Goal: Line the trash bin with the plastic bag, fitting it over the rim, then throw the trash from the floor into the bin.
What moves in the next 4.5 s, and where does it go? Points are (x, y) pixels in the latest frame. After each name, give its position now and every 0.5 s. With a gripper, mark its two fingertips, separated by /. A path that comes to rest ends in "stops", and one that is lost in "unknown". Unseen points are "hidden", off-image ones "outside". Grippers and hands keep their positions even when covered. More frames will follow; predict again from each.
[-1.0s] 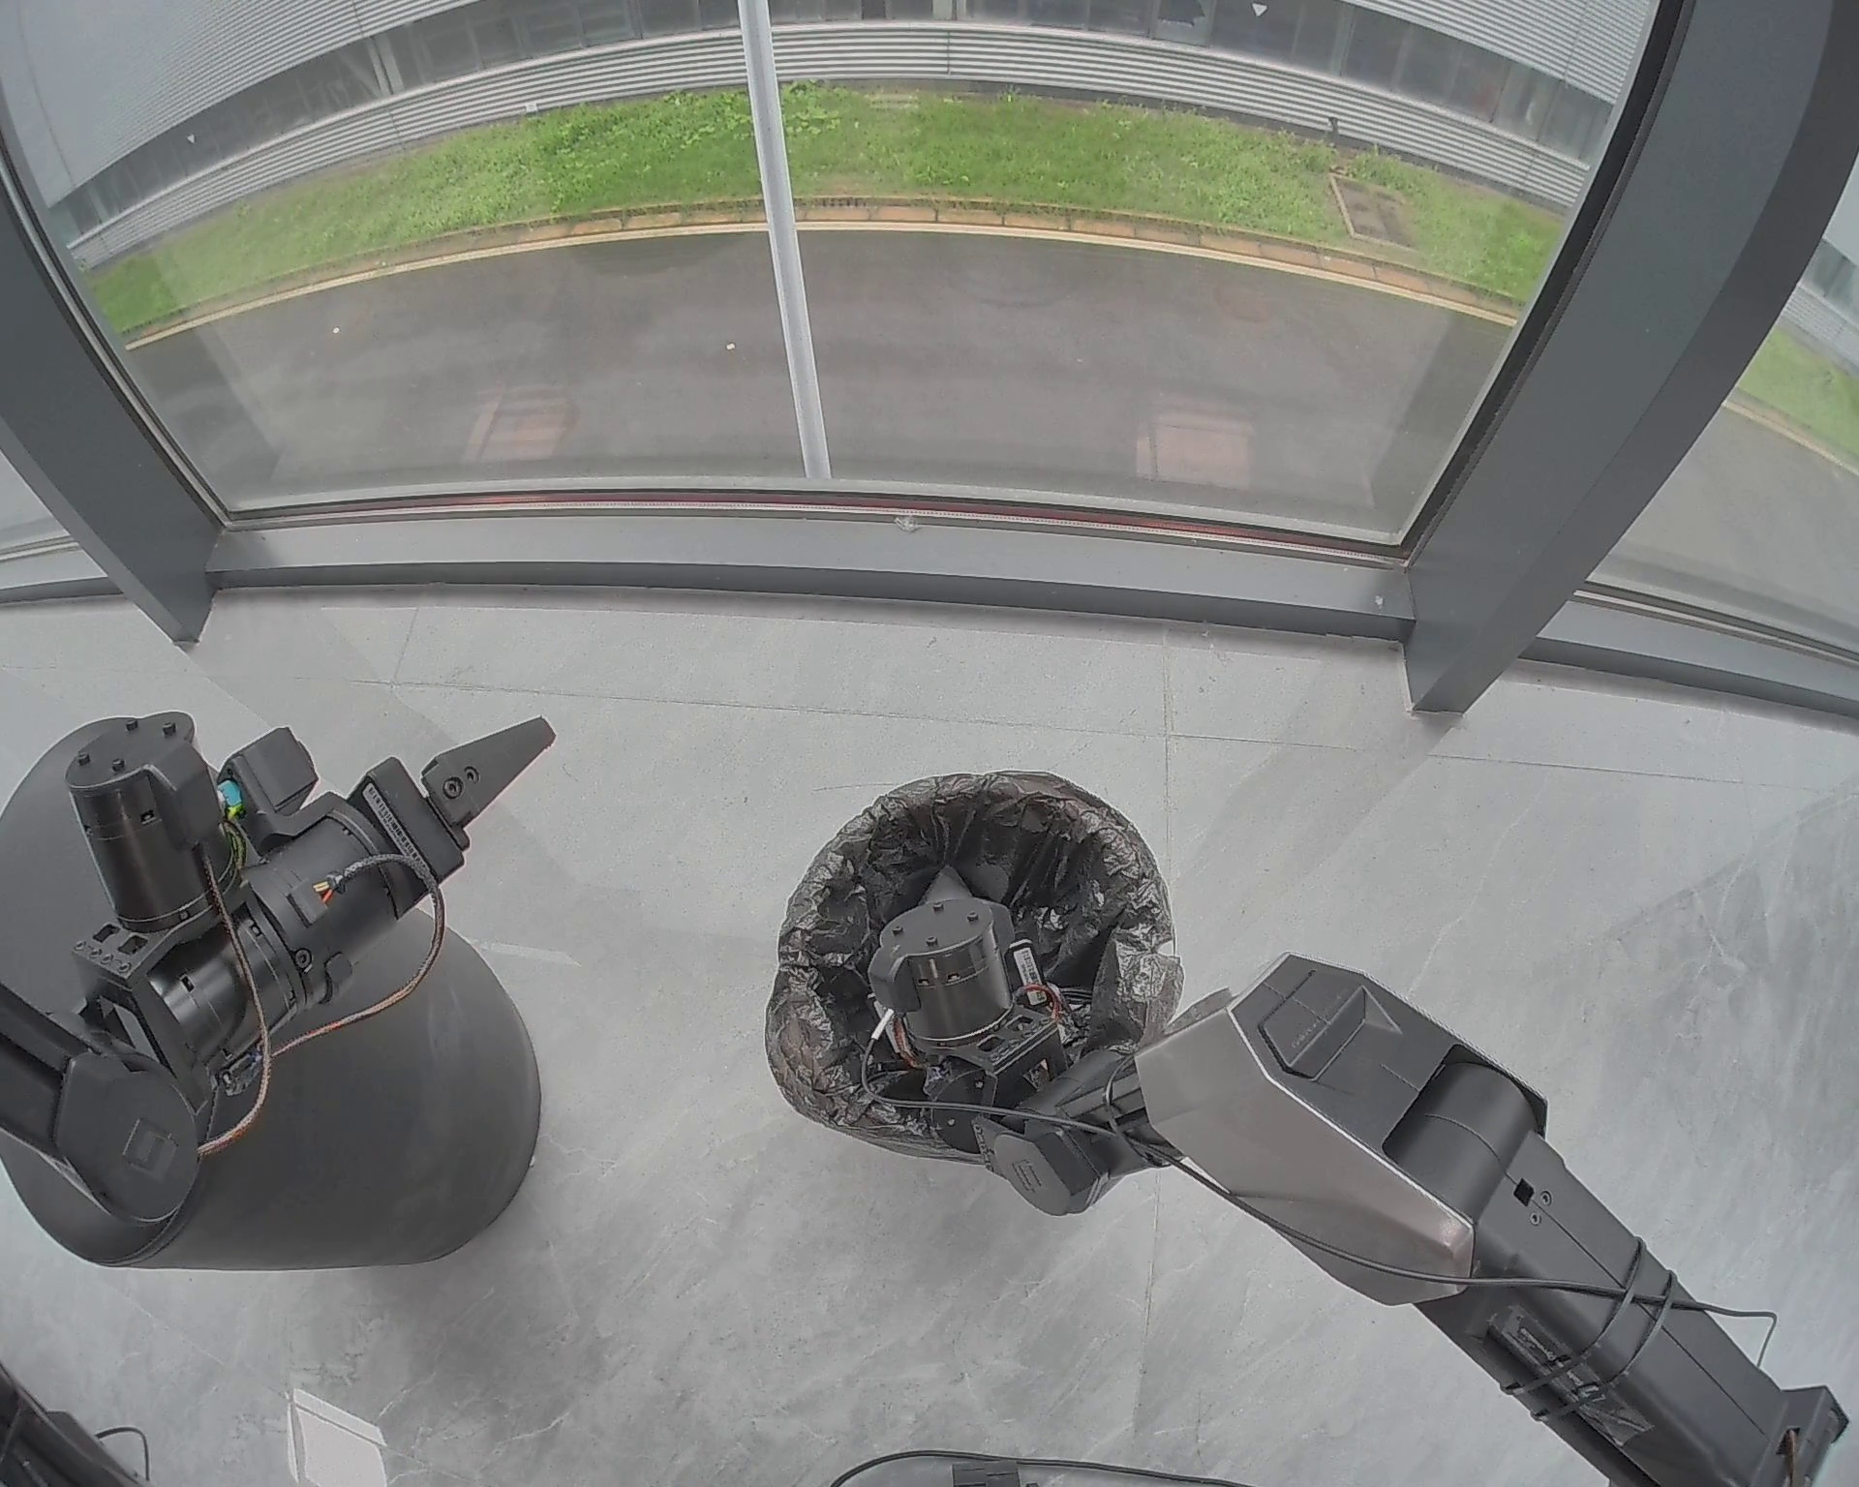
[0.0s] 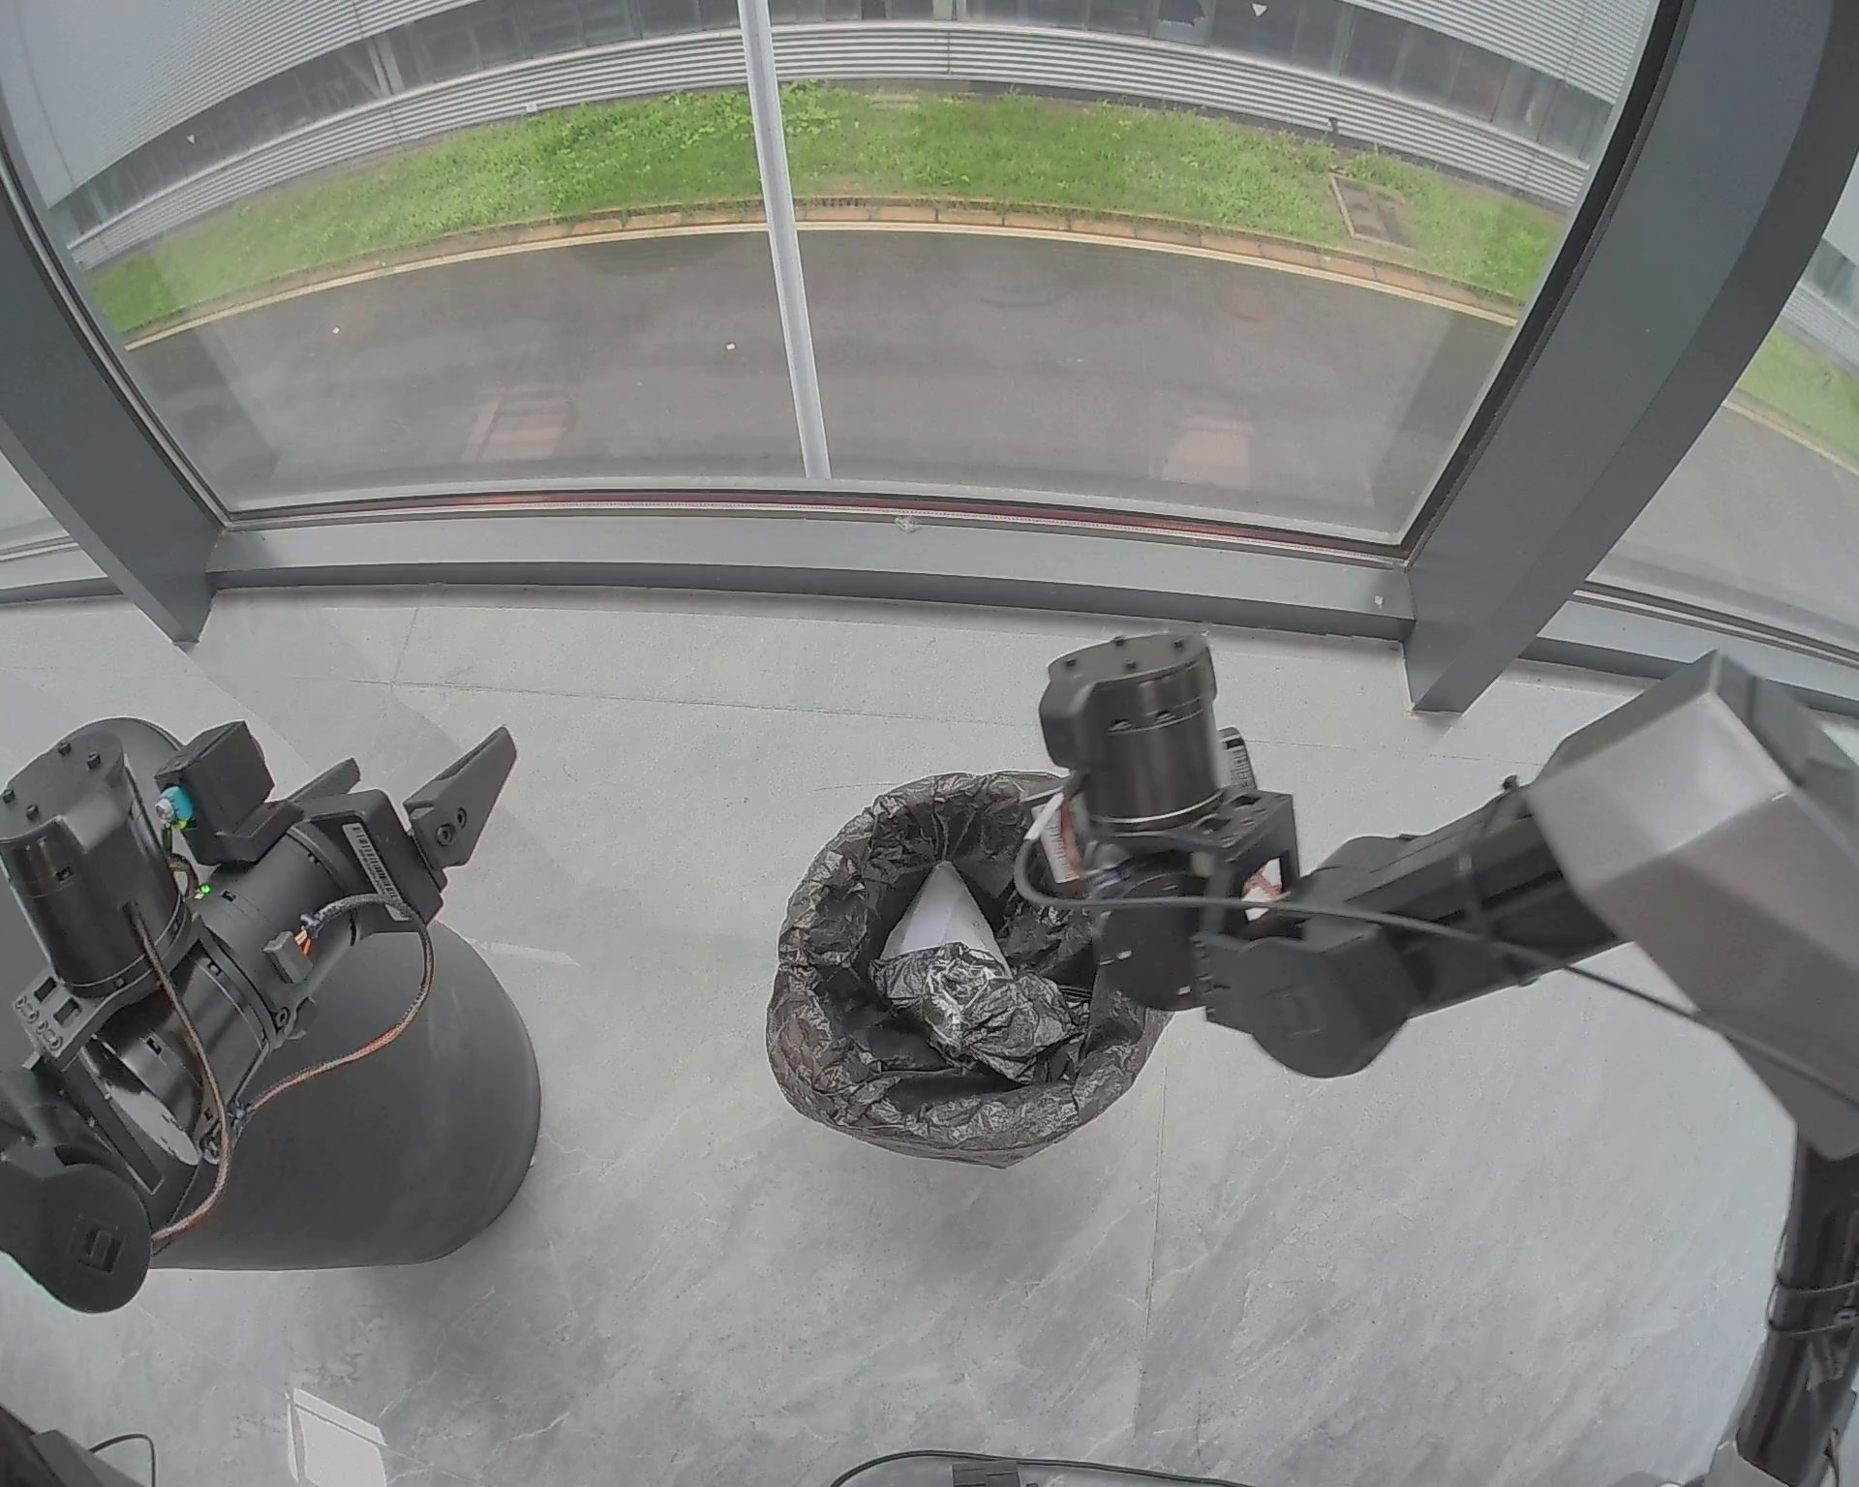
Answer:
robot's left gripper: (363, 774)/(507, 748) (203, 820)/(364, 828) (83, 1086)/(232, 1162) outside/(110, 1194) (8, 1219)/(136, 1269) (53, 1268)/(177, 1308) (89, 1272)/(213, 1329) stops
robot's right gripper: (1135, 758)/(1143, 756) (1560, 718)/(1567, 716) (1793, 764)/(1799, 764) outside outside outside (1849, 1158)/outside (1799, 1200)/outside (1750, 1251)/(1854, 1173) (1756, 1244)/(1857, 1171)

